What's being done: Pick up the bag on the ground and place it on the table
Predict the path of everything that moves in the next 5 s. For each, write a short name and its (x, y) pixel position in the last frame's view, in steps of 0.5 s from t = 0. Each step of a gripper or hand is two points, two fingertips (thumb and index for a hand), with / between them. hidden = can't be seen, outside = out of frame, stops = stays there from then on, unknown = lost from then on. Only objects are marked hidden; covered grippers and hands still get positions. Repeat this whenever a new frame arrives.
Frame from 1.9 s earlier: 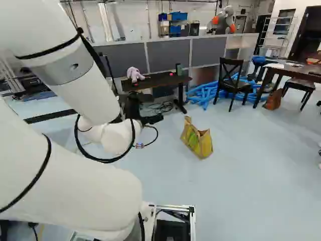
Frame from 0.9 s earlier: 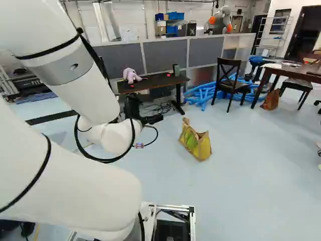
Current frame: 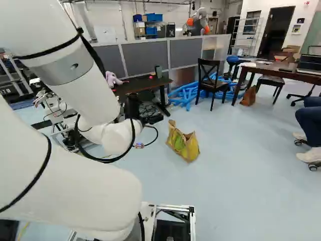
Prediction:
burlap tote bag with yellow print: (183, 144) (176, 145) (169, 147) (166, 149) (164, 153) (161, 158) (159, 164) (156, 172) (156, 178) (156, 183) (156, 184)
human hand on the left: outside outside (300, 78)/(293, 80) (301, 78)/(294, 81) (302, 80)/(296, 83) (305, 84)/(299, 86) (308, 87)/(302, 90) (310, 90)/(304, 93) outside outside outside
human hand on the right: outside outside (302, 80)/(296, 83) (303, 81)/(297, 83) (306, 82)/(300, 85) (309, 86)/(303, 88) (312, 89)/(306, 91) (315, 92)/(309, 94) outside outside outside

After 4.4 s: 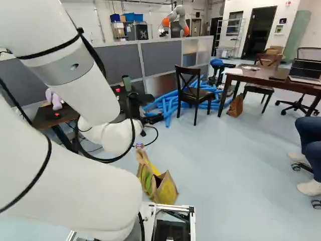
robot's right gripper: (139, 114)/(161, 114) (139, 114)/(161, 114) (139, 112)/(161, 113) (139, 117)/(160, 118) (138, 123)/(157, 123) (136, 129)/(154, 128) (134, 135)/(151, 133) (131, 141)/(149, 138) (132, 148)/(149, 145) (133, 153)/(150, 149) (134, 158)/(150, 151)

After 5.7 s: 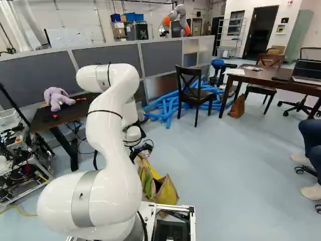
robot's right gripper: (136, 163)/(150, 154) (136, 167)/(150, 158) (136, 172)/(150, 163) (139, 177)/(153, 168) (141, 179)/(155, 171) (141, 181)/(155, 172) (146, 179)/(151, 176) (148, 177)/(149, 176) (148, 175)/(148, 174) stops

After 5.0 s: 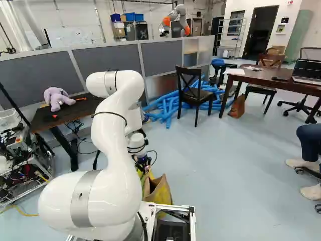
burlap tote bag with yellow print: (153, 188) (153, 186) (155, 183) (156, 180) (154, 178) (154, 176) (154, 173) (155, 170) (155, 167) (155, 162) (155, 158)
robot's right gripper: (147, 174)/(148, 174) (148, 173)/(149, 172) (151, 168)/(151, 168) (152, 163)/(153, 163) (151, 161)/(151, 161) (151, 158)/(151, 157) (150, 153)/(151, 153) (150, 149)/(151, 149) (150, 146)/(151, 146) (151, 141)/(152, 141) (151, 136)/(152, 136)

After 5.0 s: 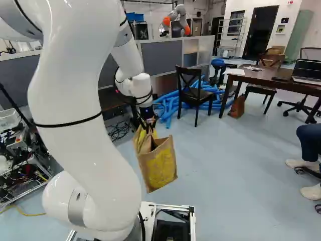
burlap tote bag with yellow print: (155, 158) (155, 153) (155, 149) (153, 144) (153, 139) (154, 134) (156, 129) (156, 124) (153, 121) (150, 119) (150, 118)
robot's right gripper: (151, 136)/(152, 136) (151, 131)/(152, 131) (151, 127)/(151, 127) (149, 122)/(150, 122) (148, 118)/(149, 118) (150, 113)/(151, 113) (152, 106)/(153, 106) (151, 101)/(152, 101) (148, 97)/(149, 97) (145, 93)/(146, 93) (145, 93)/(146, 93)

